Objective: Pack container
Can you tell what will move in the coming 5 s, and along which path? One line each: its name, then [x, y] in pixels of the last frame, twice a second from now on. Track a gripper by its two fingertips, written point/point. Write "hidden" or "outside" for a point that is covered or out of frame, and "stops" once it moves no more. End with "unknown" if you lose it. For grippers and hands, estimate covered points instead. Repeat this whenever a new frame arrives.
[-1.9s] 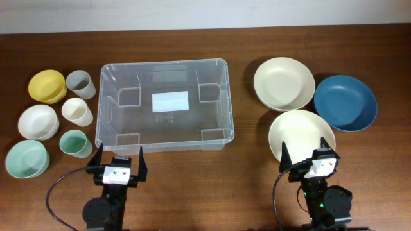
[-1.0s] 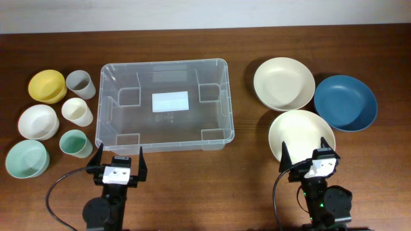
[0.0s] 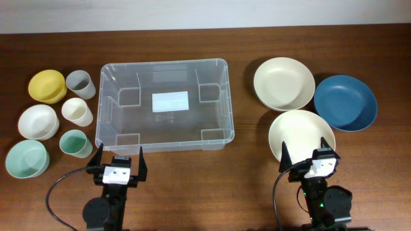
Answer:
cream plate: [301, 141] [301, 141] [301, 141] [301, 141] [300, 140] [298, 137] [290, 135] [278, 134] [273, 128] [276, 95] [239, 69]
cream plate: [284, 84] [284, 84] [284, 84] [284, 84] [283, 83] [282, 81] [282, 78] [281, 76] [281, 74] [281, 74] hidden
robot's right gripper: [284, 143]/[318, 139] [282, 143]/[316, 139] [304, 150]/[341, 153] [291, 156]/[320, 172] [301, 154]/[326, 178] [291, 150]/[312, 174] [282, 148]/[297, 173] [287, 158]/[290, 163] [286, 161]/[286, 161] [306, 110]/[306, 110] [237, 82]/[237, 82]

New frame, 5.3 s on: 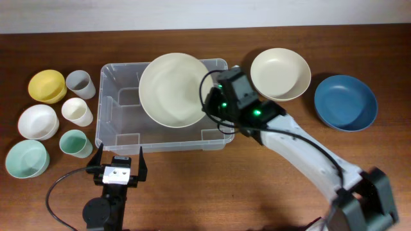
cream plate: [177, 90] [161, 98] [156, 108] [153, 111] stops
blue plate: [345, 103] [345, 103] [345, 103] [345, 103] [345, 103] [345, 103] [345, 103] [345, 103] [335, 100] [282, 84] [229, 69]
robot's right gripper: [206, 100]/[206, 100] [191, 107]/[191, 107] [182, 113]/[185, 114] [175, 115]/[180, 117] [193, 103]/[202, 106] [314, 61]/[339, 84] [352, 109]/[368, 137] [345, 115]/[359, 141] [347, 129]/[350, 133] [367, 129]/[367, 129] [341, 56]/[341, 56]

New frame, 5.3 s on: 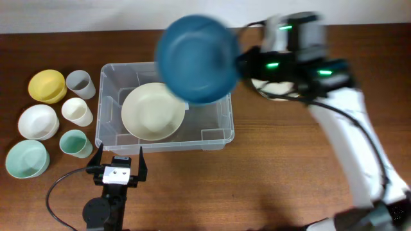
cream plate: [281, 74] [281, 74] [281, 74] [281, 74] [281, 74] [281, 74] [281, 74] [276, 76] [267, 77] [271, 51] [247, 41]
blue plate: [198, 59] [160, 89] [154, 104] [151, 112] stops
robot's right gripper: [234, 62]/[234, 62] [190, 89]/[190, 89] [180, 103]/[180, 103] [173, 103]/[181, 104] [212, 51]/[244, 56] [311, 53]/[338, 72] [285, 83]/[306, 100] [288, 93]/[293, 97] [290, 94]/[290, 94] [300, 72]/[300, 72] [232, 53]/[232, 53]

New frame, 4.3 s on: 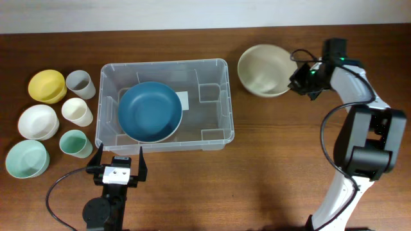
cream plate: [267, 71] [276, 22] [203, 69] [154, 104] [150, 112] stops
robot's right gripper: [290, 84]/[290, 84] [295, 38]/[295, 38] [197, 80]/[197, 80] [183, 92]/[183, 92] [178, 98]/[180, 99] [180, 100]/[195, 101] [271, 26]/[311, 33] [308, 58]/[345, 69] [338, 99]/[371, 115] stops

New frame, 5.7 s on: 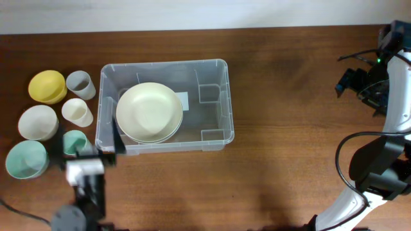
mint green bowl: [27, 159] hidden [27, 159] [27, 159] [27, 159] [27, 159] [27, 159] [27, 159] [29, 160] [28, 162] [12, 142]
robot's left gripper: [63, 120]/[112, 118] [38, 50]/[86, 48] outside/[20, 73] [8, 160]/[19, 127] [12, 184]/[21, 151] [31, 194]/[39, 163] [33, 188]/[37, 167] [29, 187]/[34, 167] [35, 189]/[39, 171] [31, 183]/[31, 183] [8, 173]/[8, 173]

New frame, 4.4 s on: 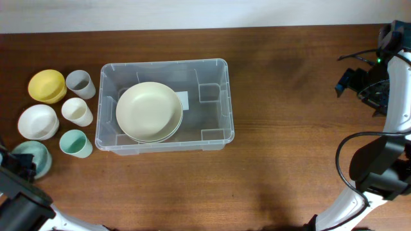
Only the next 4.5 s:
mint green bowl: [30, 160] [16, 155] [25, 89] [141, 42] [198, 81] [200, 96] stops
robot's left gripper: [33, 183]/[34, 179] [17, 183]/[17, 183] outside [142, 47]/[143, 47] [182, 86]/[183, 86] [178, 92]/[187, 92] [158, 60]/[184, 60] [17, 74]/[47, 49] [16, 134]/[32, 104] [37, 149]/[50, 121]

